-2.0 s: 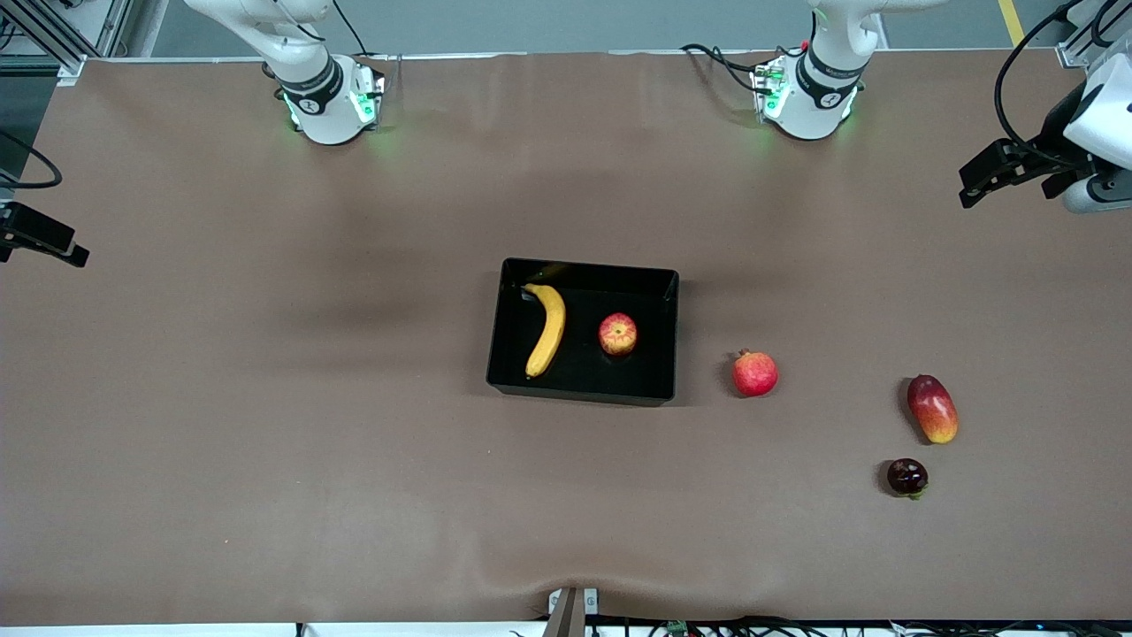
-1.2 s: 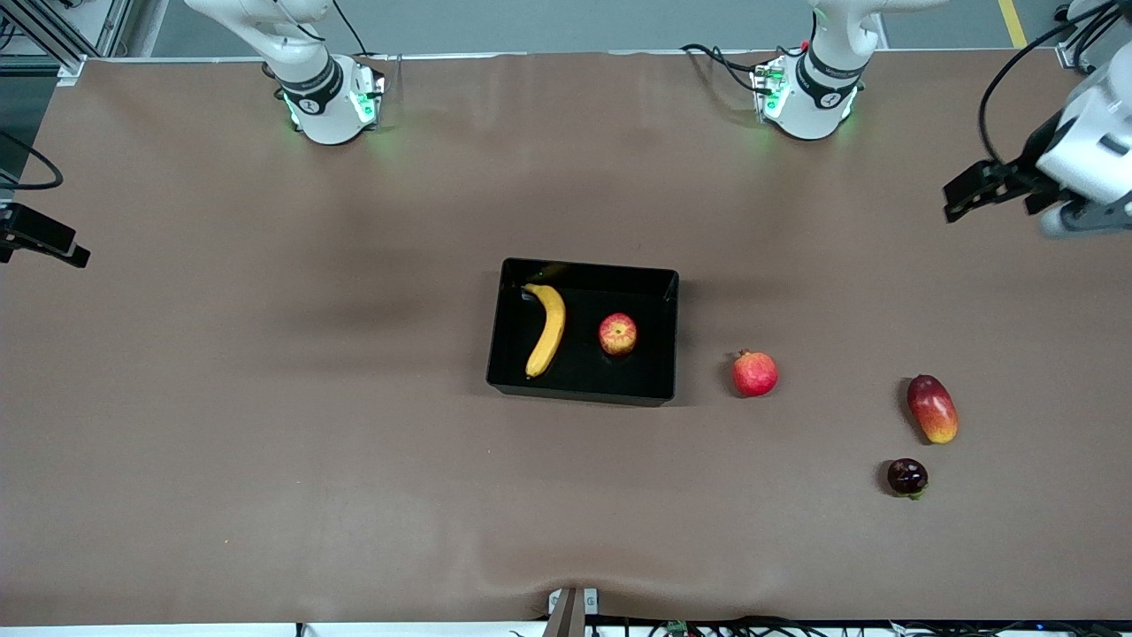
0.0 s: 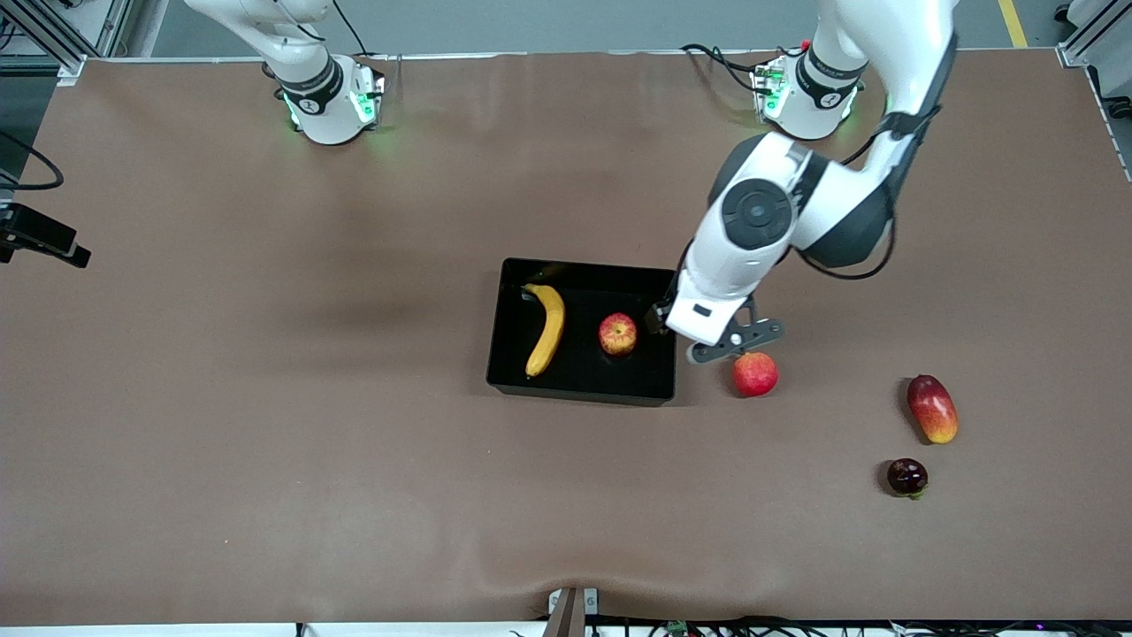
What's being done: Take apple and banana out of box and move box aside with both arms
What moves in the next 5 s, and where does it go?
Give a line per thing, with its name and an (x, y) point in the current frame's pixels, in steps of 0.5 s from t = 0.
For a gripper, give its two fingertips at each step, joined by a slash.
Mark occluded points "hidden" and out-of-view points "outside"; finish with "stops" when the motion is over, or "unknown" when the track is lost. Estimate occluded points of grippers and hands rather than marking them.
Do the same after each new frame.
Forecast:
left gripper: (85, 265)/(90, 251) (85, 265)/(90, 251) (85, 265)/(90, 251) (85, 265)/(90, 251) (88, 267)/(93, 253) (91, 267)/(95, 253) (92, 267)/(96, 253) (95, 269)/(100, 253) (99, 271)/(104, 255) (130, 284)/(133, 269) (200, 300)/(200, 286)
right gripper: (663, 333)/(653, 313) (621, 345)/(616, 322) (616, 352)/(612, 320) (615, 352)/(613, 319) (615, 352)/(614, 318) (615, 352)/(614, 318) (615, 352)/(614, 318) (618, 352)/(616, 318) (625, 352)/(623, 319) stops

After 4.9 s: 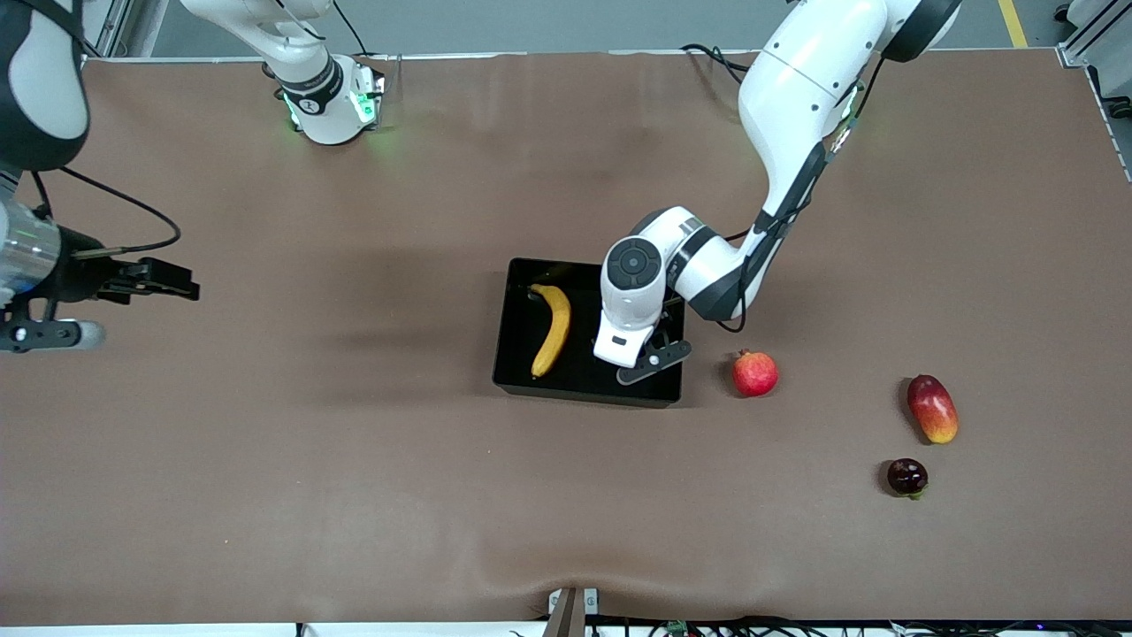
red-yellow apple: hidden hidden (642, 333) (643, 333) (654, 331) hidden hidden (847, 407) stops
left gripper: (198, 299)/(198, 285) (214, 306)/(214, 292) (230, 313)/(230, 299) (241, 317)/(241, 303) (258, 320)/(258, 307) (323, 320)/(324, 305) (373, 319)/(377, 303) (415, 317)/(420, 301) (424, 318)/(429, 302) (417, 319)/(422, 303) (399, 320)/(404, 306)
right gripper: (631, 350)/(631, 317) (635, 350)/(635, 317) (639, 349)/(639, 317) (642, 349)/(642, 317) (652, 349)/(652, 314) (724, 374)/(724, 340) (794, 402)/(794, 368) (846, 425)/(846, 389) (838, 428)/(838, 389) (771, 407)/(767, 376) (678, 374)/(674, 348)

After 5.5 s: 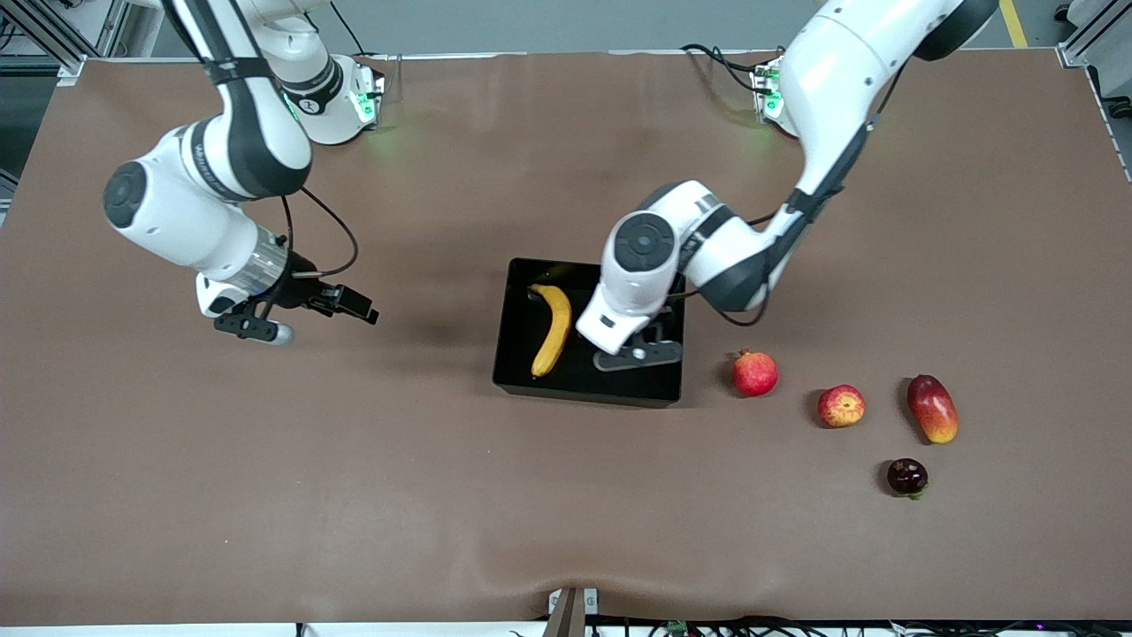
yellow banana: (554, 329) (554, 329) (554, 329) (554, 329) (554, 329) (554, 329) (554, 329) (547, 333) (534, 340) (535, 344) (562, 348)
left gripper: (373, 324)/(377, 313) (370, 327)/(373, 317) (364, 331)/(368, 320) (374, 332)/(378, 321) (408, 330)/(414, 319) (423, 326)/(429, 315) (439, 321)/(445, 311) (442, 322)/(449, 311) (425, 317)/(431, 306) (400, 308)/(403, 290) (400, 301)/(402, 277)
right gripper: (594, 343)/(594, 315) (564, 342)/(570, 315) (546, 341)/(562, 317) (541, 339)/(565, 320) (539, 338)/(566, 323) (538, 336)/(568, 327) (538, 336)/(568, 329) (538, 338)/(562, 332) (529, 342)/(550, 335) (529, 346)/(551, 338) (555, 350)/(578, 341)

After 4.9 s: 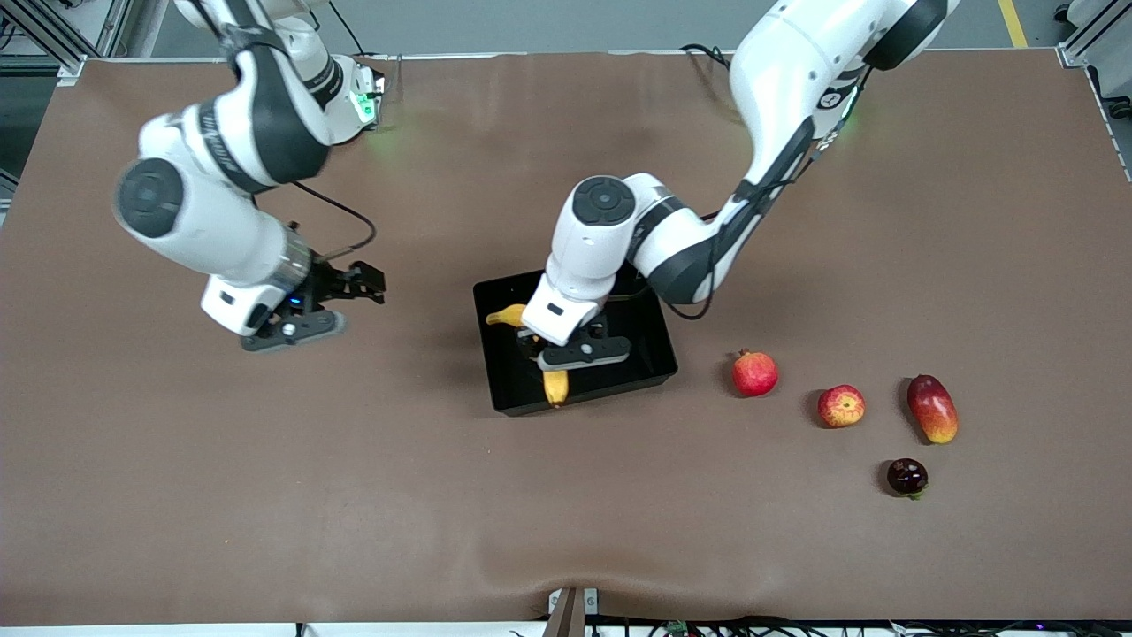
black rectangular box: (575, 334) (575, 334) (575, 334) (575, 334) (576, 333) (577, 323) (560, 331) (516, 343) (373, 347) (249, 347) (233, 362)
yellow banana: (540, 347) (647, 350) (782, 351) (861, 347) (871, 352) stops
left gripper: (382, 301)/(382, 276) (431, 307)/(441, 286) (456, 322)/(480, 306) (468, 341)/(501, 330) (480, 348)/(506, 340) (490, 350)/(503, 344) (467, 348)/(479, 343) (411, 346)/(423, 342) (247, 351)/(261, 346) (131, 354)/(145, 347) (124, 363)/(138, 357)
right gripper: (532, 349)/(555, 340) (640, 356)/(664, 347) (780, 361)/(804, 354) (862, 360)/(887, 354) (869, 362)/(894, 358) (870, 367)/(896, 362) (883, 372)/(904, 363) (905, 369)/(916, 355) (944, 332)/(940, 310) (967, 274)/(964, 242) (961, 253)/(959, 221)

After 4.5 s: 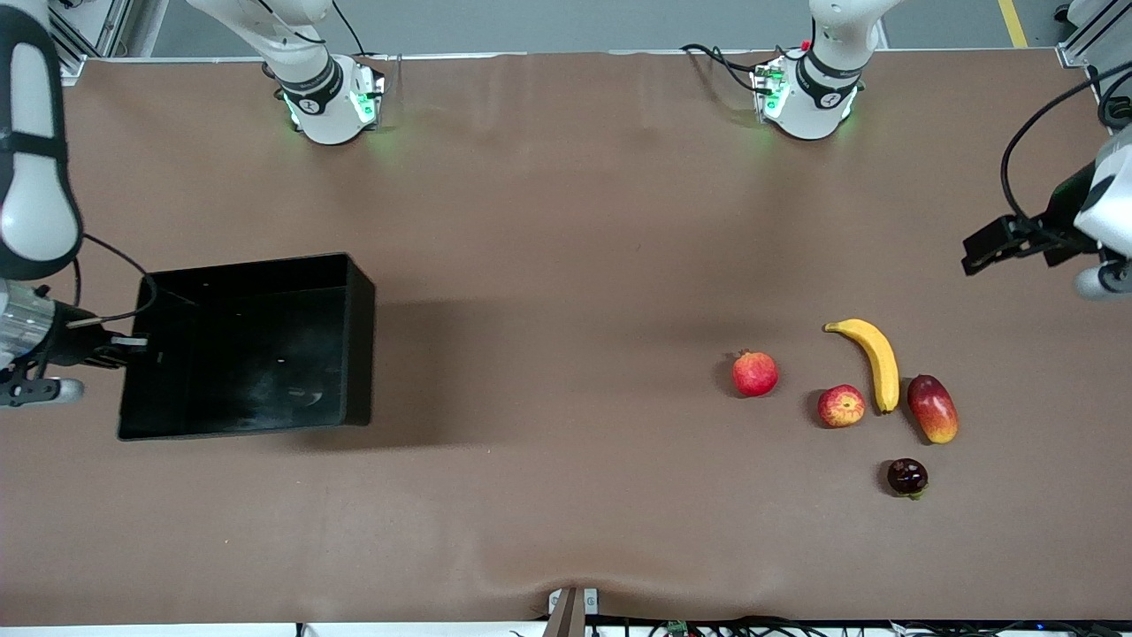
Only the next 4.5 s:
black rectangular box: (249, 347) (233, 362) (216, 376) (217, 380) stops
left gripper: (131, 354)/(145, 347) (124, 363)/(138, 357) (117, 371)/(131, 368) (127, 368)/(143, 362) (138, 364)/(156, 355) (146, 347)/(164, 336) (140, 284)/(151, 271) (135, 221)/(139, 206) (131, 197)/(133, 182) (128, 199)/(132, 183)
right gripper: (968, 274)/(964, 242) (961, 253)/(959, 222) (955, 232)/(954, 201) (956, 234)/(955, 202) stops

